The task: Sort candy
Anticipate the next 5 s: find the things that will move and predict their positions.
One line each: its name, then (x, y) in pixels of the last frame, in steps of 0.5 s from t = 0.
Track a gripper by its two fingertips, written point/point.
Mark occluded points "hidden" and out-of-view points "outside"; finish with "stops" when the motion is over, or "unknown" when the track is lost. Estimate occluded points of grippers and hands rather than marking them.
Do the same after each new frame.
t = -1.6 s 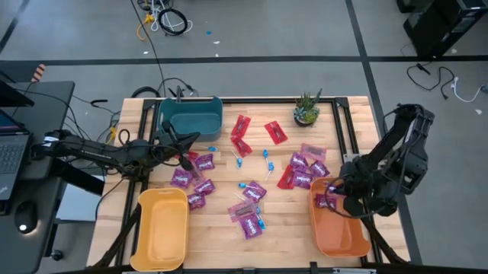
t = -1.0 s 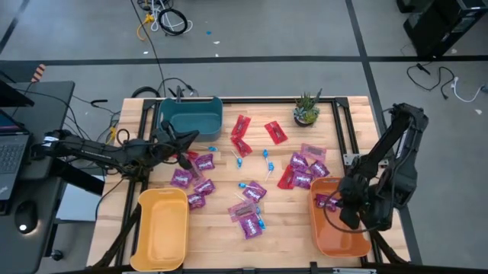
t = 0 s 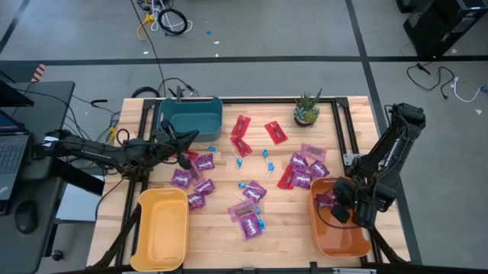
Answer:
robot's left gripper: (199, 131)/(199, 132) (199, 131)/(199, 132) (199, 131)/(199, 132) (199, 131)/(199, 132) (199, 131)/(199, 132) (200, 133)/(200, 133) (203, 139)/(203, 139) (203, 139)/(203, 140) (204, 141)/(204, 142) (205, 144)/(205, 145) (205, 145)/(205, 145)
robot's right gripper: (336, 200)/(336, 200) (336, 199)/(336, 199) (334, 199)/(336, 197) (338, 210)/(339, 207) (328, 209)/(329, 207) (308, 192)/(308, 189) (280, 183)/(279, 180) (259, 187)/(259, 183) (256, 193)/(256, 189) (261, 198)/(260, 190) (263, 196)/(262, 189)

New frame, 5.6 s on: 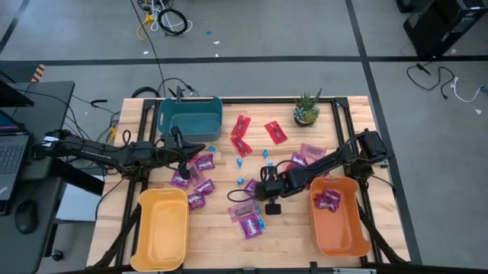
purple candy packet: (254, 189) (255, 189) (256, 189) (256, 189) (256, 189) (255, 188) (254, 186) (254, 184) (258, 185) (266, 184) (280, 185)
robot's right gripper: (263, 193)/(263, 192) (264, 193)/(264, 193) (263, 195)/(263, 195) (258, 197)/(257, 192) (259, 200)/(258, 191) (263, 199)/(262, 190) (263, 196)/(263, 191) (261, 191)/(261, 191) (263, 193)/(263, 193) (272, 188)/(272, 188) (289, 188)/(289, 188)

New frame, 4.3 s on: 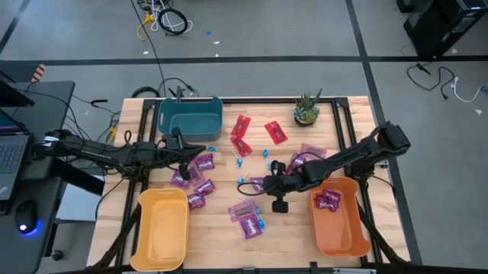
purple candy packet: (260, 184) (274, 185) (288, 185) (303, 186) (314, 196) (326, 201) (337, 203) (340, 203) (337, 202) (335, 201) (332, 201)
robot's right gripper: (267, 191)/(267, 191) (281, 187)/(281, 187) (298, 188)/(298, 188) (310, 198)/(310, 198) (319, 207)/(319, 207) (333, 215)/(333, 215) (350, 218)/(350, 218) (352, 209)/(352, 209) (348, 208)/(348, 208) (339, 208)/(339, 208) (337, 209)/(337, 209)

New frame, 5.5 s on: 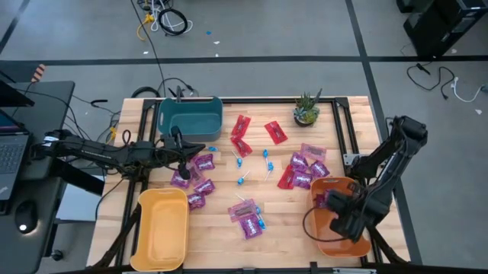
robot's right gripper: (339, 209)/(339, 209) (342, 208)/(342, 208) (341, 208)/(341, 208) (338, 206)/(338, 206) (334, 209)/(334, 209) (333, 208)/(334, 205) (340, 209)/(341, 205) (314, 178)/(316, 175) (293, 162)/(295, 159) (284, 162)/(286, 159) (289, 161)/(292, 158)

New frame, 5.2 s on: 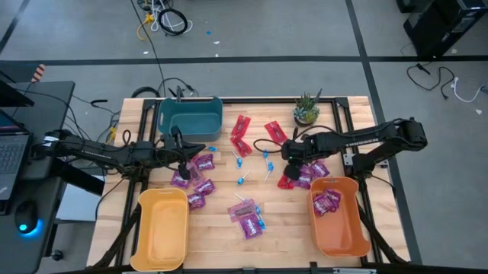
purple candy packet: (299, 162) hidden hidden (298, 164) hidden hidden hidden hidden (291, 167) (309, 190) (340, 207)
robot's right gripper: (291, 162)/(293, 157) (292, 164)/(293, 159) (290, 165)/(292, 159) (290, 164)/(293, 158) (291, 166)/(296, 162) (284, 166)/(287, 163) (285, 164)/(285, 164) (283, 163)/(283, 163) (281, 161)/(281, 161) (307, 195)/(307, 195) (338, 213)/(338, 213)

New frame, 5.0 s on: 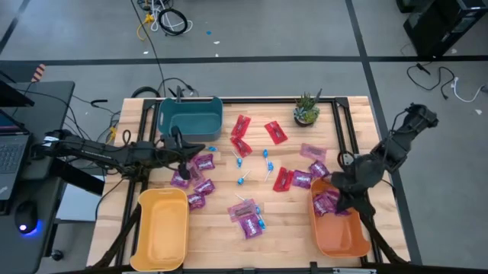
purple candy packet: (340, 207) (331, 203) (329, 210) (326, 216) (326, 222) (326, 226) stops
robot's right gripper: (338, 213)/(338, 213) (342, 210)/(342, 210) (334, 217)/(334, 217) (330, 224)/(330, 223) (329, 224)/(328, 220) (335, 225)/(334, 221) (333, 223)/(332, 219) (308, 200)/(307, 196) (294, 176)/(294, 173) (291, 164)/(291, 161) (297, 158)/(298, 155)

